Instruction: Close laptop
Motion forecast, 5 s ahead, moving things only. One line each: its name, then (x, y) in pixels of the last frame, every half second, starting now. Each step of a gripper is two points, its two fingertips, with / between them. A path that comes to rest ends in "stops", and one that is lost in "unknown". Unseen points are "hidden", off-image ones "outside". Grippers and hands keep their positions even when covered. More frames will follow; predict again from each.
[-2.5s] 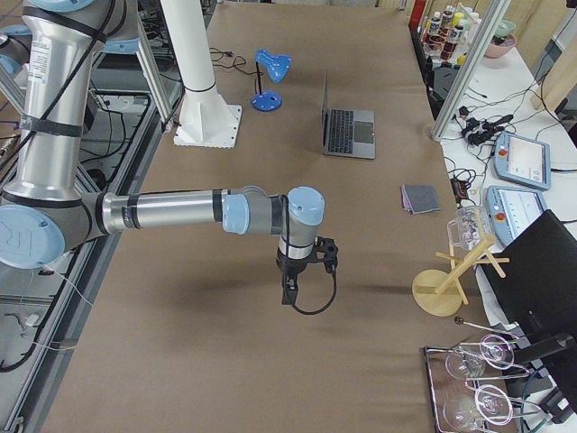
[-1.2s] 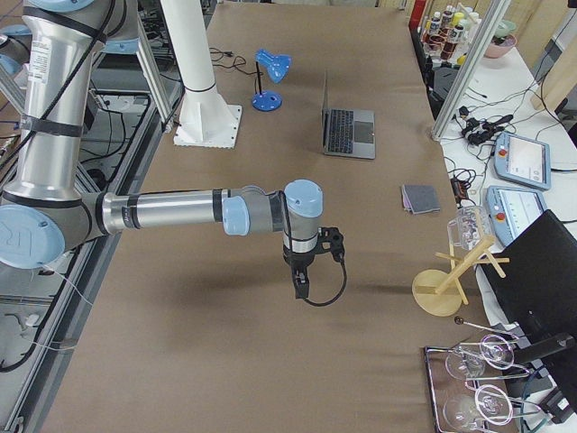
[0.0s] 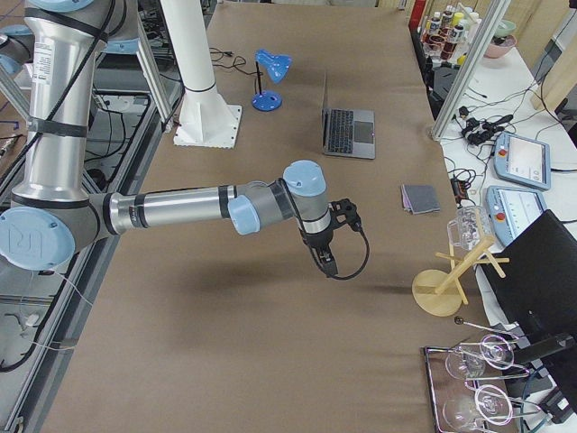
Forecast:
robot's left gripper: outside outside (343, 14)/(338, 17) (330, 37)/(329, 36) (320, 47)/(320, 47) (316, 54)/(316, 54) (311, 67)/(311, 67) (312, 74)/(312, 74) (314, 76)/(314, 76) (318, 77)/(318, 77) (329, 81)/(329, 81)
robot's right gripper: (319, 249)/(330, 274) (317, 233)/(327, 260) (316, 203)/(319, 226) (311, 190)/(311, 190) (305, 166)/(305, 166) (304, 136)/(304, 136) (301, 116)/(301, 116) (306, 107)/(306, 107) (320, 110)/(320, 110) (329, 114)/(329, 114) (334, 118)/(334, 118)

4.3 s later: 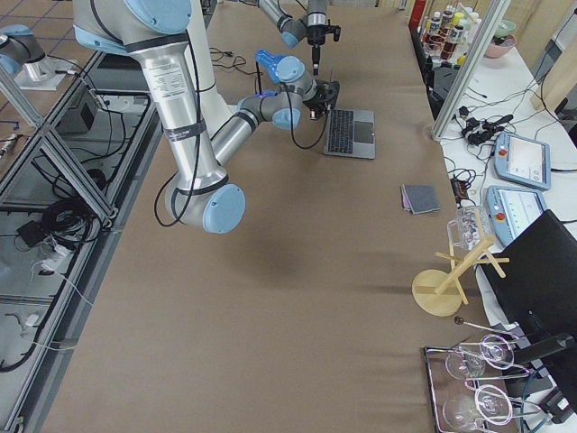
robot's left gripper: (315, 77)/(315, 77) (324, 79)/(324, 79) (335, 82)/(335, 82) (345, 85)/(345, 85) (359, 92)/(359, 92) (367, 100)/(367, 100) (368, 104)/(368, 104) (368, 81)/(368, 81) (362, 41)/(362, 41) (349, 11)/(346, 15) outside/(324, 1)
robot's right gripper: (325, 112)/(325, 112) (332, 117)/(332, 117) (338, 119)/(338, 119) (348, 125)/(348, 125) (356, 132)/(356, 132) (362, 145)/(362, 145) (364, 149)/(364, 149) (371, 143)/(371, 143) (371, 175)/(371, 180) (352, 232)/(356, 258) (316, 266)/(319, 296)

